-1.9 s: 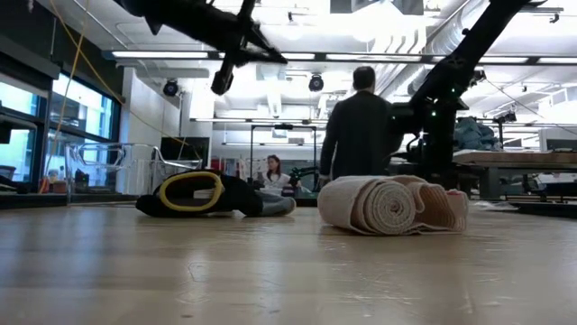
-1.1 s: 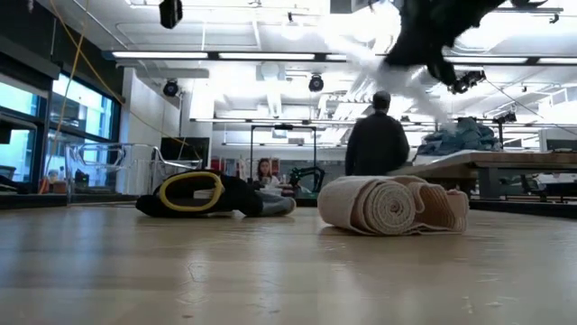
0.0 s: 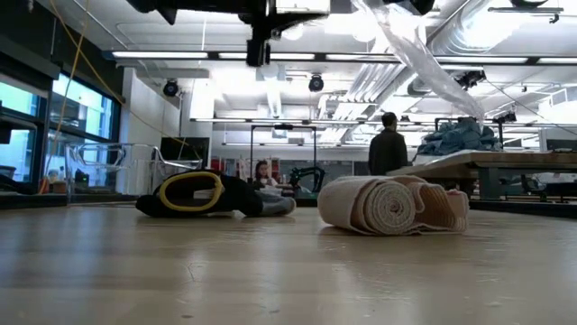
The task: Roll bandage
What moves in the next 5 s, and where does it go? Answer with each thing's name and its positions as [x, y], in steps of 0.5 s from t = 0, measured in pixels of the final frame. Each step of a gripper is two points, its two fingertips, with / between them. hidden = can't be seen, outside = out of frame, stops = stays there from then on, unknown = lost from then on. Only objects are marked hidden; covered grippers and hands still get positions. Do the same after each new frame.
clear plastic zip bag: [417, 54] [407, 60] [397, 63] [387, 64] [377, 65] [367, 70] [358, 80] [359, 76] [367, 66] [369, 68] [362, 68]
robot's left gripper: [331, 11]/outside [319, 20]/outside [314, 28]/[328, 1] [317, 38]/[332, 10] [317, 56]/[332, 34] [309, 66]/[309, 66] [312, 69]/[312, 69] [325, 41]/[325, 41] [324, 33]/[324, 33] [319, 47]/[319, 47] [319, 45]/[319, 45]
robot's right gripper: [367, 1]/[367, 1] [361, 20]/[361, 20] [358, 28]/[358, 28] [356, 27]/[356, 27] [352, 22]/[352, 22] [362, 1]/[362, 1] outside outside [368, 11]/[367, 12] outside outside

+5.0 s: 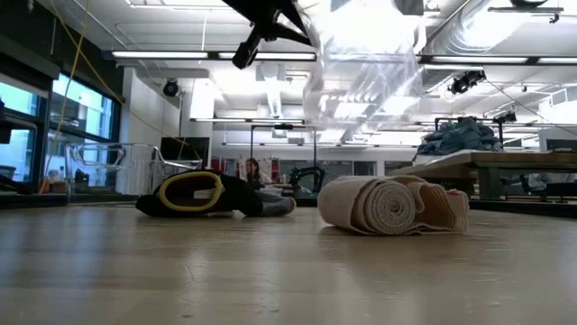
beige rolled elastic bandage: [393, 206] [393, 206] [393, 206] [393, 206] [393, 206] [393, 206] [393, 206] [393, 206] [395, 206] [397, 207] [380, 207]
clear plastic zip bag: [362, 67] [334, 83] [254, 89] [243, 83] [248, 80] stops
robot's left gripper: [320, 45]/[320, 45] [309, 52]/[309, 52] [224, 46]/[224, 46] [219, 37]/[219, 37] [220, 37]/[220, 37] [220, 38]/[220, 38] [221, 37]/[221, 37] [224, 30]/[224, 30] [223, 24]/[223, 24] [225, 21]/[225, 21] [229, 18]/[229, 18]
robot's right gripper: outside outside outside/[383, 6] [368, 40]/[386, 72] [348, 49]/[364, 83] outside/[386, 66] [363, 119]/[411, 146] [358, 179]/[408, 181] [355, 185]/[408, 186] [360, 222]/[411, 217] [359, 250]/[399, 242]

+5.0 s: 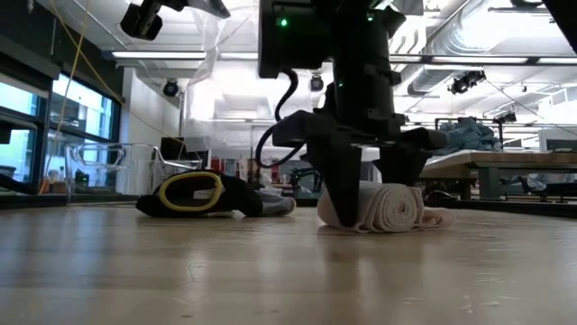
beige rolled elastic bandage: [380, 207] [397, 179] [406, 126] hidden hidden hidden [341, 3] [338, 7] [348, 5] hidden hidden
clear plastic zip bag: [248, 76] [257, 76] [268, 79] [301, 76] [348, 34] [297, 19] [287, 14] [281, 11] hidden hidden hidden
robot's left gripper: [229, 18]/[229, 18] [230, 21]/[230, 21] [232, 28]/[232, 28] [287, 43]/[287, 43] outside outside outside outside outside outside outside
robot's right gripper: [359, 250]/[399, 242] [404, 255]/[411, 252] [396, 92]/[402, 95] outside outside outside outside outside outside outside outside

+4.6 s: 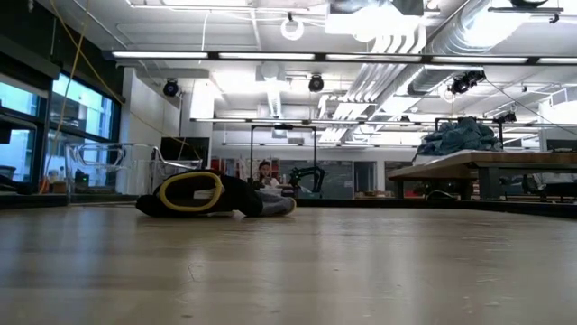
beige rolled elastic bandage: hidden hidden hidden [348, 7] [364, 29] [365, 36] [344, 24] [329, 2] [325, 1] [327, 1] [293, 9]
clear plastic zip bag: hidden hidden hidden [346, 3] [371, 14] [378, 19] [352, 13] [328, 0] [325, 0] [326, 0] [297, 3]
robot's left gripper: outside outside outside outside outside [222, 10]/outside outside outside outside outside outside

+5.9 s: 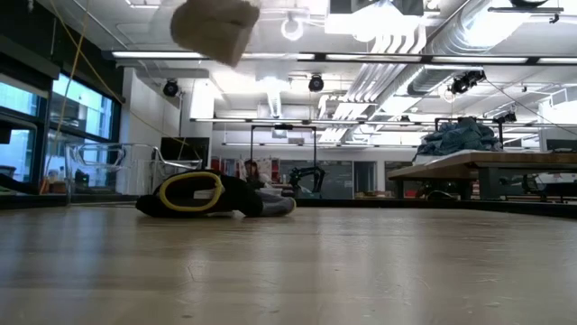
beige rolled elastic bandage: [215, 27] [215, 18] [227, 14] [230, 14] [227, 16] [224, 16] [229, 23] [245, 23] [207, 61] [193, 132] [217, 203]
clear plastic zip bag: [230, 9] [232, 6] [242, 4] [244, 5] [241, 5] [240, 5] [248, 9] [262, 13] [217, 57] [203, 121] [234, 178]
robot's left gripper: outside outside outside outside outside outside outside outside outside outside [199, 139]/[200, 139]
robot's right gripper: outside outside outside outside outside outside outside outside outside outside [452, 75]/[452, 75]

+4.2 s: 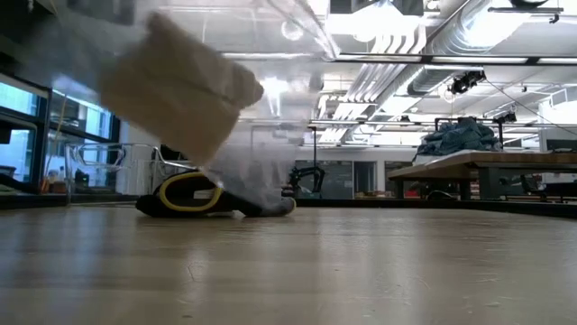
beige rolled elastic bandage: [179, 90] [203, 161] [221, 207] [225, 205] [216, 203] [208, 201] [200, 200] [196, 201] [198, 200] [223, 197] [231, 200]
clear plastic zip bag: [185, 86] [216, 144] [236, 182] [239, 185] [224, 187] [209, 190] [194, 192] [186, 196] [189, 197] [225, 192] [233, 197]
robot's left gripper: outside [194, 43]/[194, 43] [203, 143]/[205, 140] [203, 144]/[212, 128] [209, 135]/[209, 130] [200, 137]/[200, 137] [148, 220]/[148, 220] [170, 126]/[170, 126] [194, 176]/[194, 176] [194, 227]/[194, 227] [206, 142]/[206, 142]
robot's right gripper: outside [473, 45]/[473, 45] [432, 60]/[432, 60] [389, 46]/[389, 46] [334, 141]/[334, 141] [303, 161]/[303, 161] [328, 221]/[328, 221] [312, 162]/[312, 162] [290, 174]/[290, 174] [332, 248]/[332, 248] [291, 170]/[291, 170]

